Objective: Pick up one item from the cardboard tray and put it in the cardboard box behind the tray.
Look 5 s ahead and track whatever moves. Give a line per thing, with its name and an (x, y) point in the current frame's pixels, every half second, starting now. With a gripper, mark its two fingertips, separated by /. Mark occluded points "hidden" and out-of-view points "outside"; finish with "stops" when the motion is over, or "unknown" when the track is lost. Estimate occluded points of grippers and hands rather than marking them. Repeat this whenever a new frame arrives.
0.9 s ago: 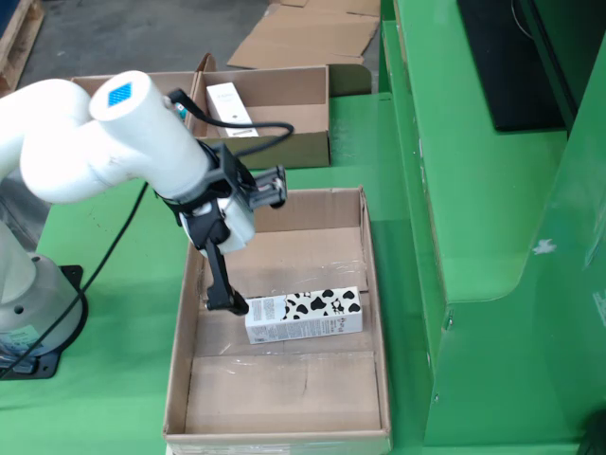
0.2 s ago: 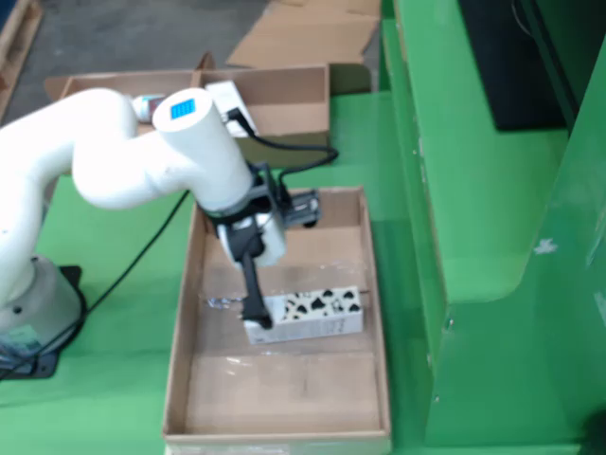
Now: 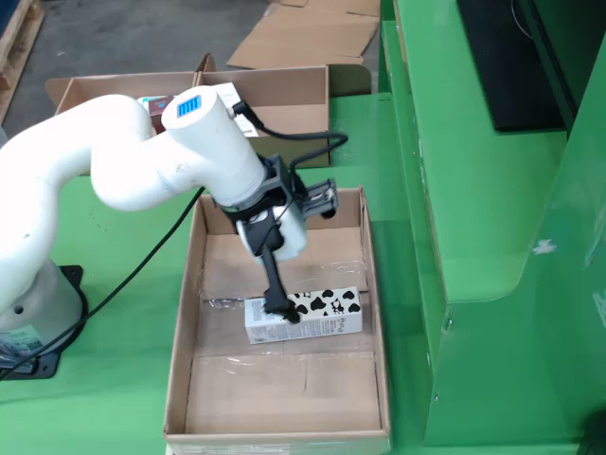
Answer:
robot's right gripper: (296, 249)/(299, 323) (342, 226)/(345, 301) (351, 203)/(354, 284) (343, 219)/(347, 300) (324, 234)/(327, 314) (318, 243)/(321, 323) (318, 260)/(320, 338) (336, 270)/(336, 348) (352, 287)/(349, 362) (353, 295)/(347, 370) (350, 294)/(345, 369)

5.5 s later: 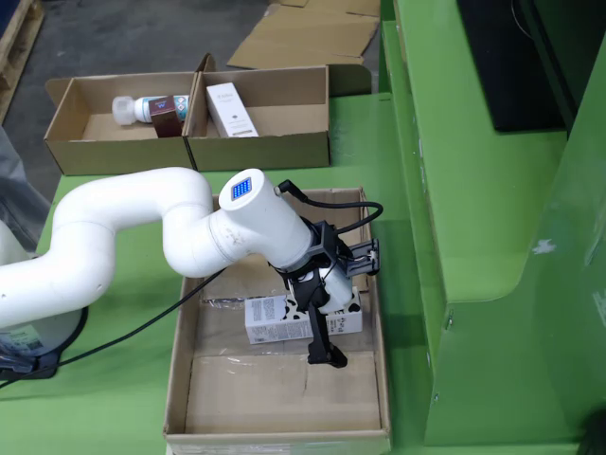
white cow-print carton: (304, 316) (304, 316) (303, 321) (302, 331) (303, 337) (303, 345) (304, 352) (315, 349) (340, 303) (351, 205) (335, 129)
large shallow cardboard tray: (279, 318) (279, 318) (279, 318) (278, 321) (278, 325) (279, 330) (279, 333) (283, 333) (290, 335) stops
robot's right gripper: (350, 294)/(345, 369) (350, 294)/(345, 369) (356, 323)/(346, 387) (360, 340)/(344, 399) (363, 351)/(351, 400) (365, 366)/(358, 396) (365, 371)/(359, 395) (365, 371)/(359, 395) (394, 293)/(386, 321) (385, 170)/(381, 196) (362, 81)/(372, 94)

